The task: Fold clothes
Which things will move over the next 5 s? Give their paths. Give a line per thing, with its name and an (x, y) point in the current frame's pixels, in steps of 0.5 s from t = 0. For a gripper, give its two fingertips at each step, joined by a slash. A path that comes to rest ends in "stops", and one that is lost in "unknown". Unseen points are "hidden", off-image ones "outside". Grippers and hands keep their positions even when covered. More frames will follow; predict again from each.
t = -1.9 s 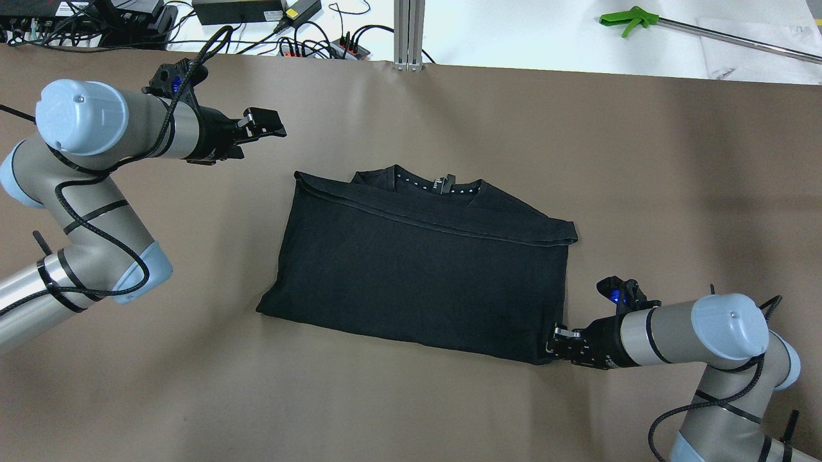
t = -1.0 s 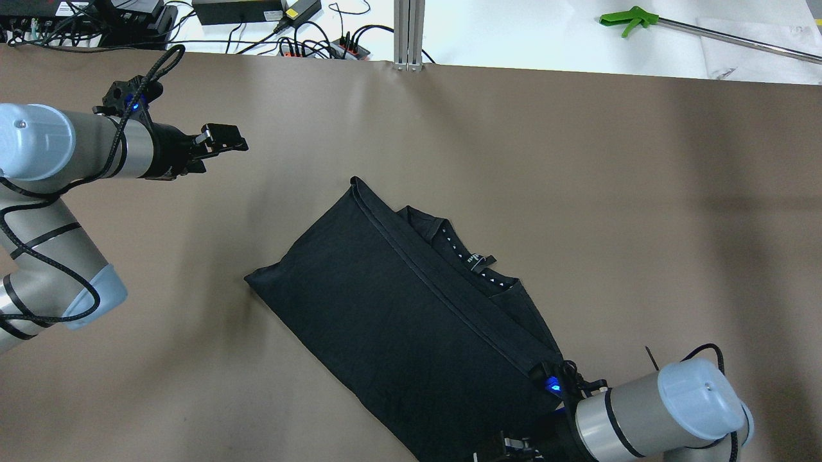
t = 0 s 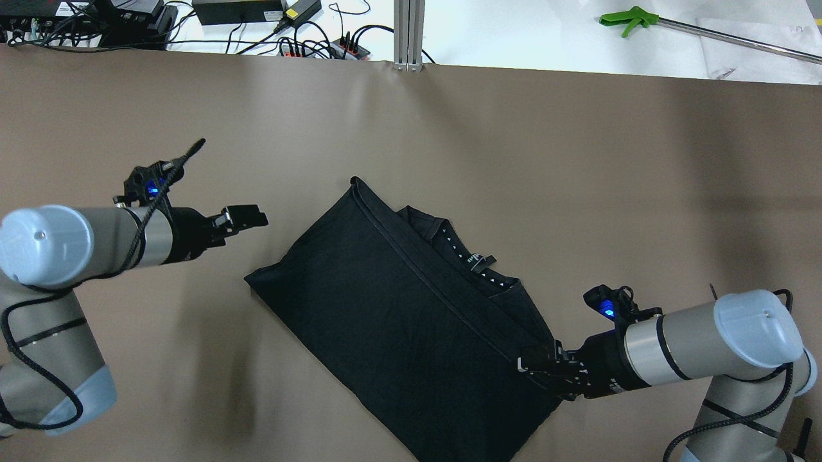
black T-shirt: (416, 326) (416, 326) (416, 326) (416, 326) (416, 326) (416, 326) (408, 313) (403, 296) (410, 275) (407, 261) (407, 261)
robot's left gripper: (233, 252)/(272, 234) (231, 279)/(268, 266) (230, 287)/(267, 274) (241, 286)/(275, 273) (258, 282)/(278, 275) (274, 277)/(276, 276) (276, 226)/(278, 225) (319, 162)/(321, 161) (360, 131)/(362, 130) (356, 118)/(359, 117) (336, 111)/(368, 96)
robot's right gripper: (516, 354)/(552, 374) (518, 348)/(555, 368) (519, 347)/(555, 367) (518, 346)/(554, 366) (517, 346)/(553, 365) (518, 344)/(554, 364) (517, 333)/(552, 354) (523, 318)/(558, 336) (531, 311)/(566, 325) (533, 303)/(568, 315) (529, 278)/(568, 285)

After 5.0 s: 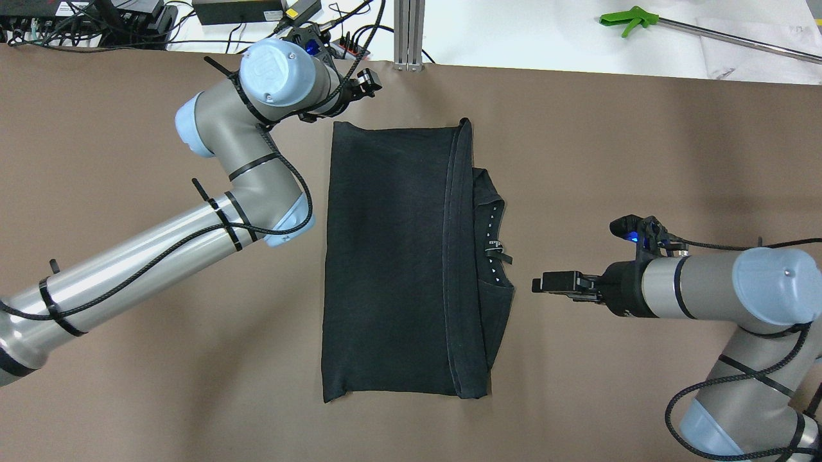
black T-shirt: (407, 261) (407, 261) (407, 261) (407, 261) (407, 261) (408, 260) (409, 260) (411, 259) (416, 258) (421, 257) (424, 257)
robot's left gripper: (336, 111)/(368, 96) (298, 124)/(338, 103) (270, 139)/(311, 121) (256, 148)/(298, 130) (249, 152)/(291, 135) stops
robot's right gripper: (529, 278)/(567, 285) (512, 257)/(556, 256) (484, 257)/(529, 251) (447, 241)/(491, 235) (435, 233)/(476, 226) (434, 245)/(471, 239) (440, 247)/(470, 241) (448, 245)/(475, 240) (453, 240)/(480, 235) stops

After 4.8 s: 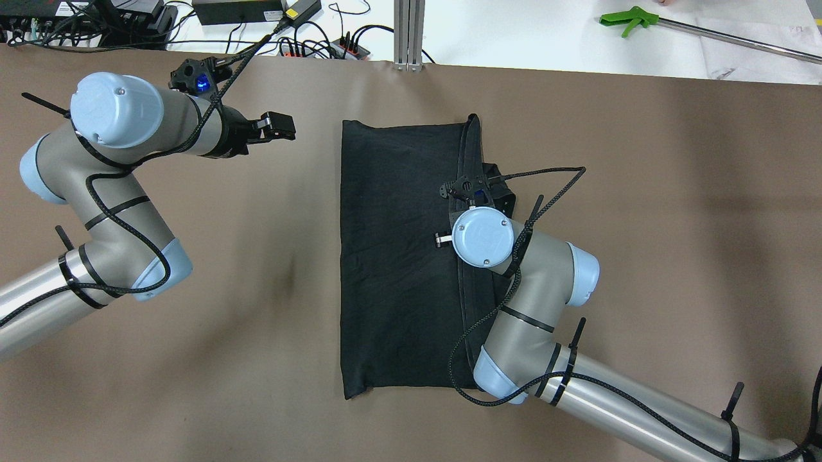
black T-shirt: (424, 257) (424, 257) (424, 257) (425, 257) (452, 249) stops
robot's right gripper: (457, 236)/(483, 231) (464, 234)/(474, 232) (475, 230)/(476, 230) (500, 220)/(501, 219) (547, 211)/(568, 207) (542, 206)/(584, 199) (513, 232)/(556, 231) (505, 253)/(547, 252) (518, 260)/(561, 260) stops

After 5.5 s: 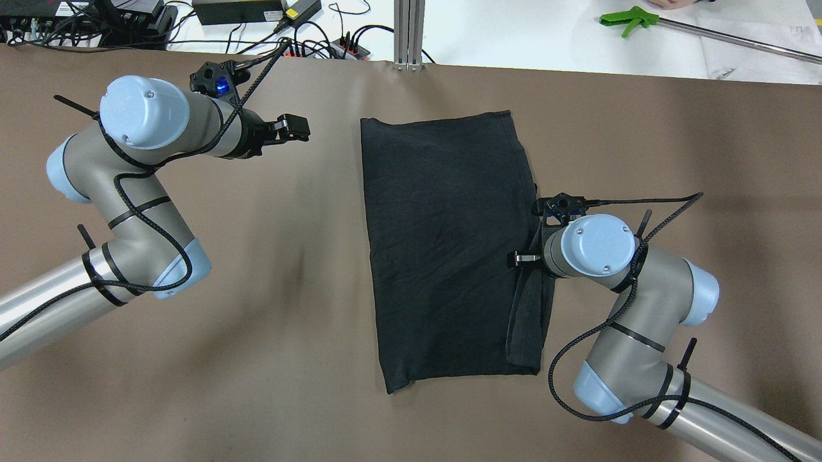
robot's right gripper: (521, 264)/(563, 263) (533, 264)/(576, 261) (575, 275)/(619, 267) (561, 262)/(605, 257) (530, 263)/(570, 273) (532, 293)/(566, 304) (526, 302)/(559, 320) (515, 321)/(548, 338) (498, 335)/(530, 351) (485, 337)/(489, 339) (478, 335)/(482, 338)

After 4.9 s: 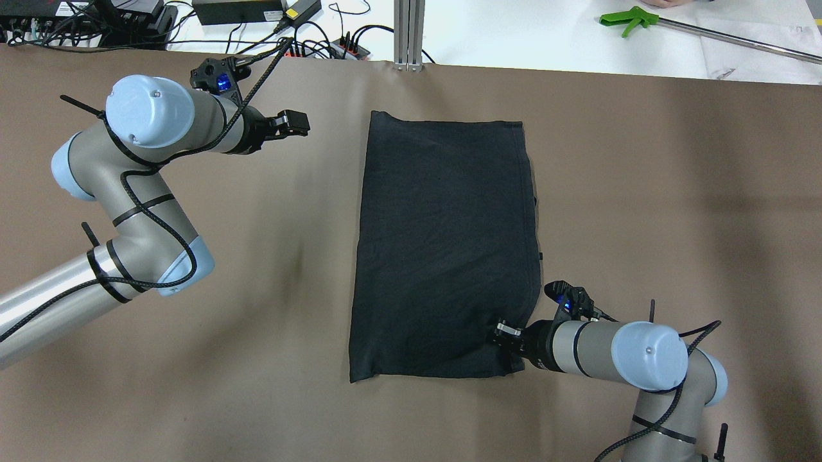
black T-shirt: (444, 252) (443, 251) (441, 250) (441, 250) (441, 250) (441, 250) (443, 249) (445, 253) (457, 295) (464, 308) (465, 280)
robot's left gripper: (259, 144)/(303, 132) (285, 175)/(327, 155) (328, 293)/(369, 272) (332, 360)/(372, 342) (330, 368)/(369, 352) (345, 367)/(374, 355) (357, 370)/(369, 365) (370, 367)/(372, 366) (375, 371)/(377, 370) (388, 385)/(390, 384) (387, 302)/(389, 301)
robot's right gripper: (479, 336)/(482, 338) (480, 331)/(483, 333) (481, 326)/(484, 328) (480, 323)/(483, 326) (480, 324)/(483, 327) (482, 324)/(485, 326) (484, 323)/(488, 326) (489, 328)/(493, 330) (501, 372)/(504, 375) (510, 369)/(514, 372) (522, 295)/(525, 298)

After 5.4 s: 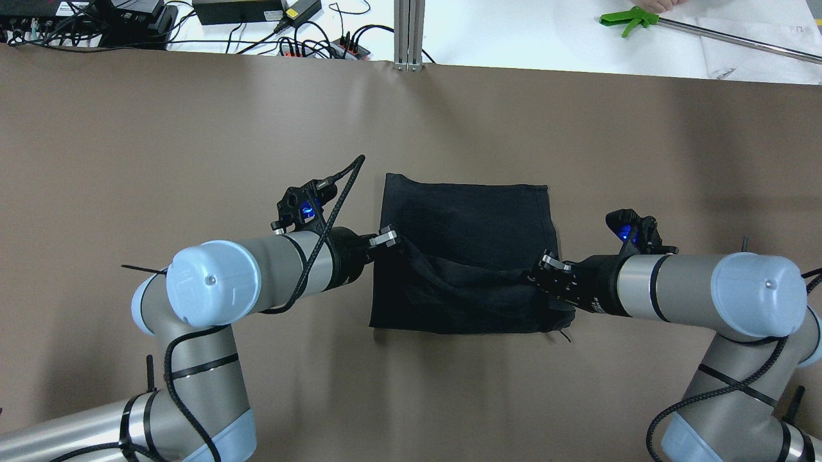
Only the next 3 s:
robot's left gripper: (398, 244)/(400, 243) (389, 222)/(390, 221) (381, 225)/(383, 224) (380, 223)/(399, 214) (346, 193)/(385, 171) (301, 162)/(342, 144) (188, 113)/(234, 110)
robot's right gripper: (515, 265)/(519, 268) (510, 238)/(513, 240) (506, 225)/(510, 228) (492, 210)/(519, 233) (467, 216)/(501, 243) (484, 219)/(526, 232) (600, 176)/(648, 174)

